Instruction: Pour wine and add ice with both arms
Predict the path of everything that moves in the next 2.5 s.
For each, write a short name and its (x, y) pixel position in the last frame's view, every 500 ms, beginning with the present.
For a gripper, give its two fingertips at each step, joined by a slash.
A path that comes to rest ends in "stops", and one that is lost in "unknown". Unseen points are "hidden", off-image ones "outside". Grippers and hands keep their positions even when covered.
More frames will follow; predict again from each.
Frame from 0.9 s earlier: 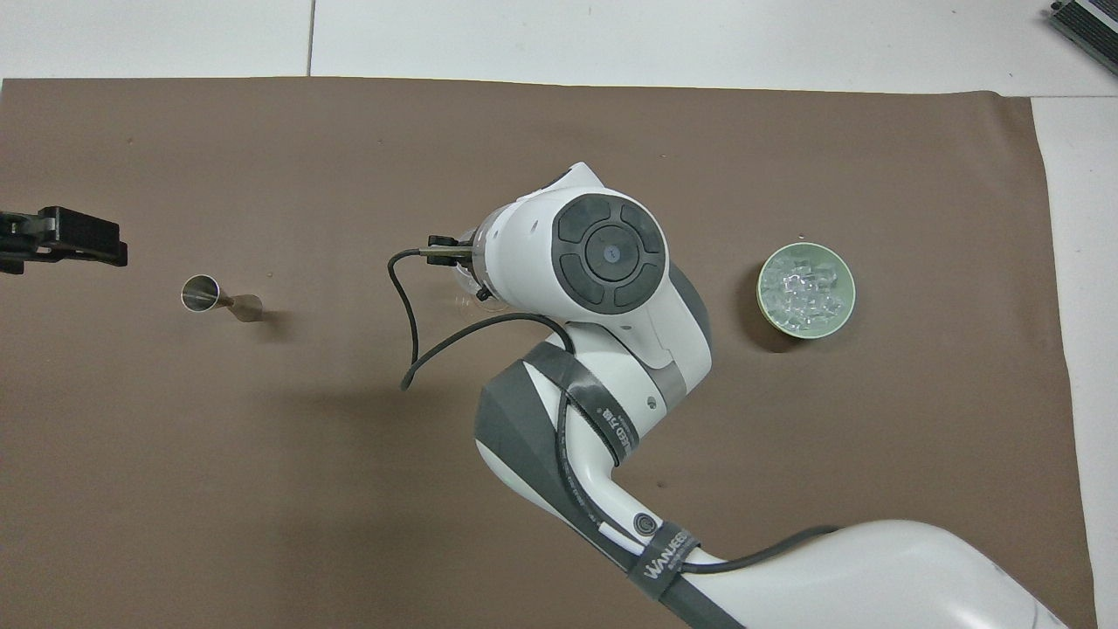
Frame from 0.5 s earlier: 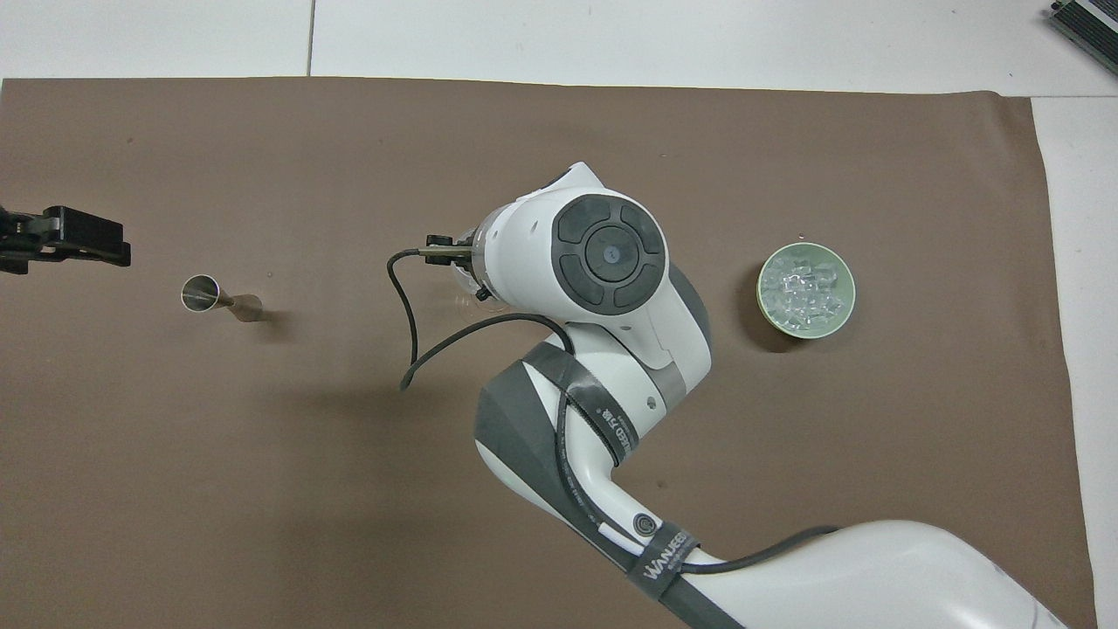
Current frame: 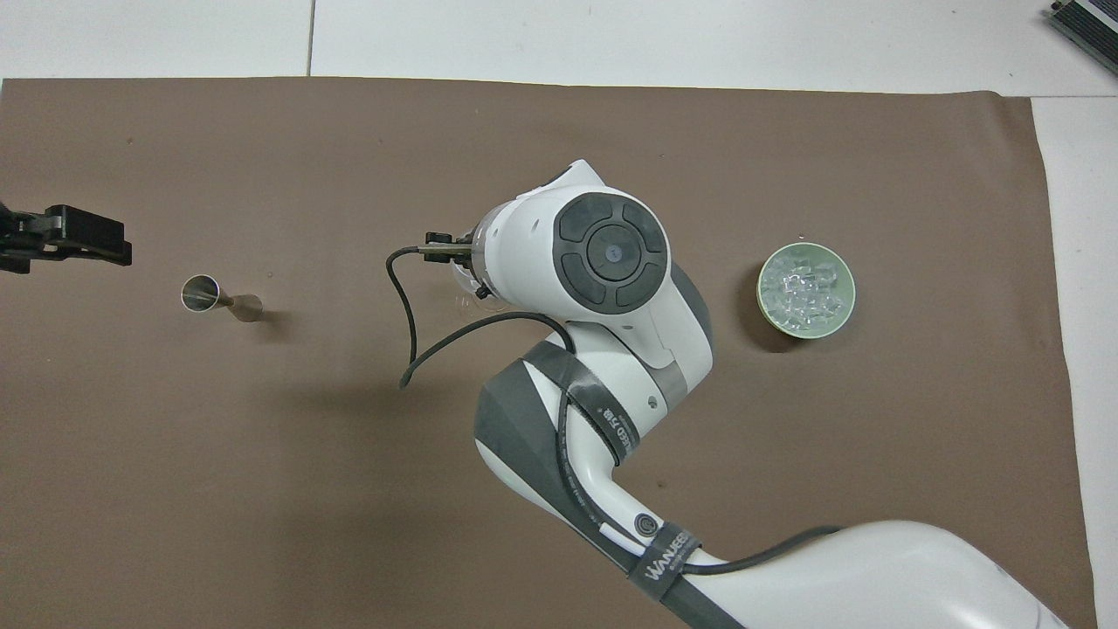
robot's right gripper: (493, 255)/(458, 252) (586, 235)/(512, 222) (759, 249)/(669, 227) (914, 295)/(815, 282) (951, 323)/(856, 312) (979, 334)/(885, 324)

